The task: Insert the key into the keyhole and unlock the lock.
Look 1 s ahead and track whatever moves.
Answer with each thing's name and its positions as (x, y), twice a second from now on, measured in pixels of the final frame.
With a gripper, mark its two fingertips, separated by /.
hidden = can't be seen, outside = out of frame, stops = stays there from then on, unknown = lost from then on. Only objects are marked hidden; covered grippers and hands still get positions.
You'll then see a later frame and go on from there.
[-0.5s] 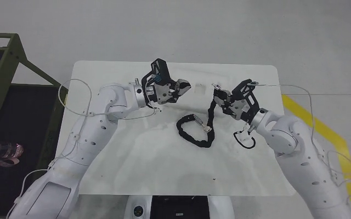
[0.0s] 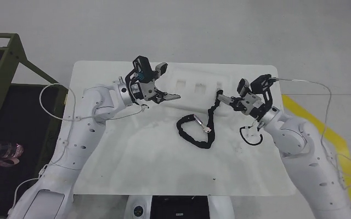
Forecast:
left gripper: (180, 97)/(167, 64) (149, 85)/(133, 50) (144, 84)/(128, 49)
right gripper: (217, 96)/(242, 79) (246, 88)/(278, 69) (250, 86)/(282, 67)

